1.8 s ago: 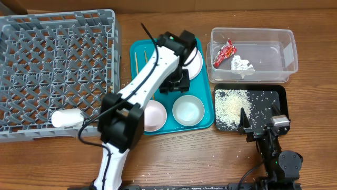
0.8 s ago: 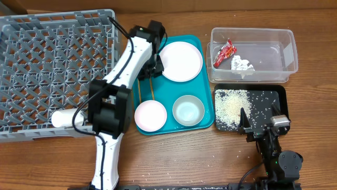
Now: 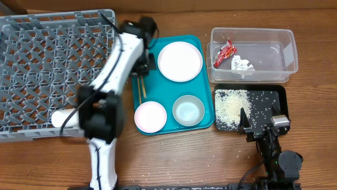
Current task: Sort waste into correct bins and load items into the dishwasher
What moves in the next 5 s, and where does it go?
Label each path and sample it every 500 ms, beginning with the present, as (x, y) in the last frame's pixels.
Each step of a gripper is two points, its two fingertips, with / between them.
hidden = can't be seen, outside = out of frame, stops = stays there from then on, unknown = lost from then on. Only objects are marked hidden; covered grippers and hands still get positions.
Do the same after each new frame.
wooden chopstick: (142, 74) (113, 69) (106, 76) hidden hidden hidden hidden hidden hidden hidden hidden
wooden chopstick: (138, 78) (138, 78) (138, 78) (138, 78) (130, 77) (112, 71) (102, 68) hidden hidden hidden hidden
grey bowl: (189, 110) (189, 110) (189, 110) (188, 110) (187, 110) (187, 110) (187, 110) (187, 110) (187, 110) (178, 99) hidden
robot's left gripper: (140, 76)/(141, 76) (107, 71)/(107, 71) (105, 72)/(123, 71) (136, 76)/(145, 74) (140, 83)/(141, 83) (120, 64)/(120, 64) (97, 78)/(110, 78) (130, 74)/(145, 73) (169, 107)/(177, 108) (167, 104)/(167, 104) (91, 77)/(91, 77)

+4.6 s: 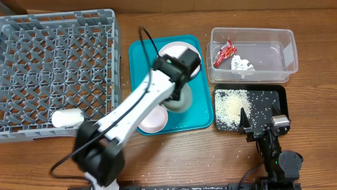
grey bowl: (176, 97) hidden (71, 64) (80, 67) (88, 68) (87, 71) (85, 70) (93, 74) (101, 80) stops
robot's left gripper: (157, 94)/(157, 94) (79, 75)/(79, 75) (61, 66)/(61, 66) (70, 70)/(70, 70) (80, 68)/(81, 68) (77, 71)/(77, 71) (71, 72)/(71, 72) (87, 74)/(90, 75) (128, 68)/(144, 66) (144, 113)/(157, 113) (132, 118)/(145, 117)

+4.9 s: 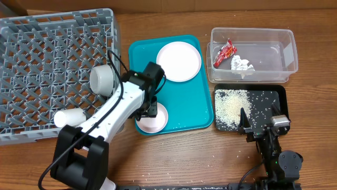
pink bowl: (152, 117) (155, 115) hidden hidden (61, 76) (65, 76) (66, 76) (68, 77) (80, 84) (83, 85) (83, 85)
robot's left gripper: (134, 114)/(147, 114) (140, 118)/(140, 118) (120, 89)/(120, 89) (53, 77)/(53, 77) (56, 81)/(57, 81) (59, 81)/(59, 81) (61, 76)/(61, 76) (61, 77)/(61, 77) (81, 82)/(98, 84) (135, 52)/(159, 50) (155, 77)/(167, 73)

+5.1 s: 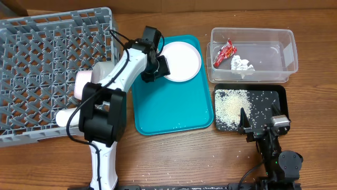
pale pink plate: (179, 62) (180, 77) (135, 66) (80, 55) (36, 53) (53, 74) (54, 83) stops
robot's left gripper: (156, 77)/(168, 73) (159, 84)/(159, 84) (119, 60)/(120, 60) (43, 61)/(44, 61) (22, 65)/(22, 65) (31, 70)/(38, 70) (39, 65)/(73, 58) (83, 79)/(121, 79) (79, 58)/(119, 61) (92, 97)/(126, 104) (101, 105)/(131, 112)

